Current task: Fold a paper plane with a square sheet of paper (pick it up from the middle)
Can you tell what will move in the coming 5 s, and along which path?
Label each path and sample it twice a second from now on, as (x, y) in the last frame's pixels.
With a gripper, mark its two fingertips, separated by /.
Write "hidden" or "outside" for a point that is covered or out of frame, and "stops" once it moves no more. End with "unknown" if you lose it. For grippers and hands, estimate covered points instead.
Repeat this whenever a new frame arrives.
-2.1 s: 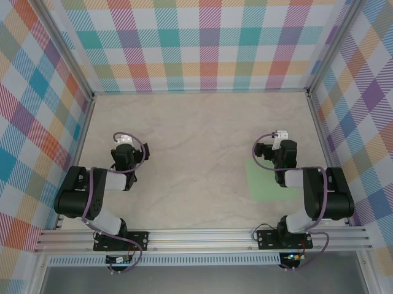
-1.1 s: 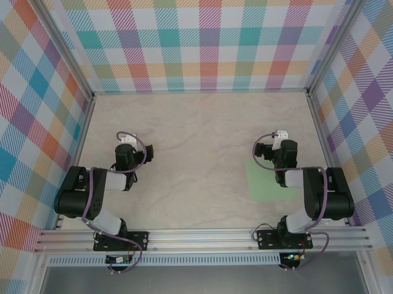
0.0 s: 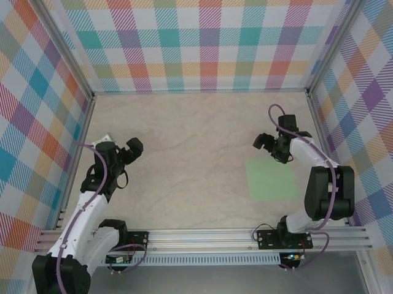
light green square paper sheet: (271, 179) (257, 175) (242, 172) (233, 170) (231, 169) (225, 169) (220, 170) stops
robot's left gripper: (119, 154)/(136, 142) (135, 162)/(149, 151) (138, 165)/(153, 154) (145, 172)/(159, 162) (141, 168)/(157, 158) (140, 174)/(158, 165) (139, 175)/(157, 166) (145, 170)/(161, 160) (149, 171)/(164, 160) (162, 171)/(178, 161) (167, 170)/(183, 161)
robot's right gripper: (257, 145)/(274, 155) (249, 162)/(265, 174) (224, 157)/(240, 167) (216, 157)/(233, 166) (220, 161)/(237, 169) (210, 159)/(226, 170) (210, 157)/(227, 163) (208, 162)/(225, 164) (209, 169)/(229, 167) (210, 165)/(230, 165) (206, 165)/(226, 166)

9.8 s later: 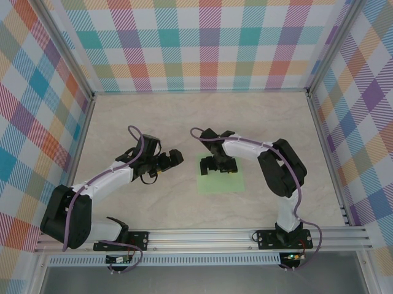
light green square paper sheet: (220, 173) (220, 173) (214, 168) (208, 164) (211, 170) (213, 173) (212, 173) (209, 170) (203, 162) (205, 165) (208, 169)
robot's left gripper: (164, 168)/(181, 160) (163, 170)/(180, 161) (162, 170)/(179, 162) (160, 171)/(176, 161) (167, 171)/(181, 159) (174, 171)/(184, 162) (188, 173)/(197, 166) (187, 173)/(197, 165) (180, 169)/(190, 161) (170, 168)/(180, 160) (181, 171)/(189, 164)
robot's right gripper: (207, 174)/(227, 172) (208, 174)/(227, 172) (213, 172)/(220, 172) (205, 158)/(210, 160) (212, 168)/(217, 172) (213, 170)/(220, 176) (214, 172)/(222, 178) (211, 170)/(215, 174) (205, 161)/(210, 165) (204, 162)/(210, 167) (208, 170)/(216, 176)

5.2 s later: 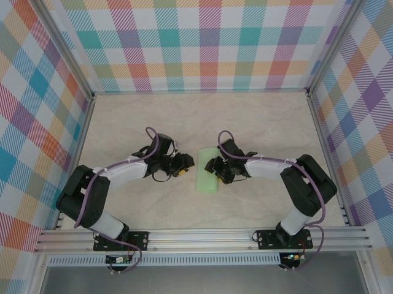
robot's left gripper: (188, 170)/(194, 165) (194, 173)/(199, 170) (197, 172)/(199, 171) (198, 171)/(200, 170) (199, 174)/(200, 173) (199, 173)/(200, 172) (199, 173)/(200, 172) (190, 164)/(196, 161) (188, 165)/(194, 162) stops
robot's right gripper: (207, 171)/(217, 177) (207, 171)/(217, 178) (208, 171)/(217, 178) (207, 171)/(217, 178) (207, 170)/(217, 178) (215, 162)/(226, 169) (211, 168)/(220, 172) (216, 171)/(225, 175) stops

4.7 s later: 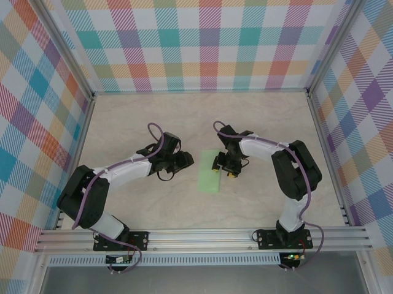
robot's left gripper: (185, 166)/(192, 162) (185, 166)/(192, 163) (185, 166)/(192, 163) (185, 166)/(192, 163) (185, 166)/(192, 163) (188, 169)/(193, 166) (190, 168)/(195, 165) (190, 168)/(195, 166) (200, 166)/(200, 166) (201, 168)/(201, 168) (202, 170)/(202, 170)

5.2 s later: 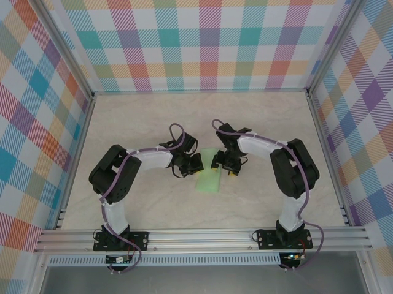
robot's right gripper: (216, 169)/(229, 173) (215, 164)/(216, 165) (217, 174)/(218, 175) (214, 172)/(215, 172) (217, 181)/(217, 181) (213, 179)/(214, 179) (214, 186)/(215, 186) (214, 189)/(215, 189) (213, 174)/(214, 174) (216, 171)/(217, 172) (214, 162)/(215, 163)

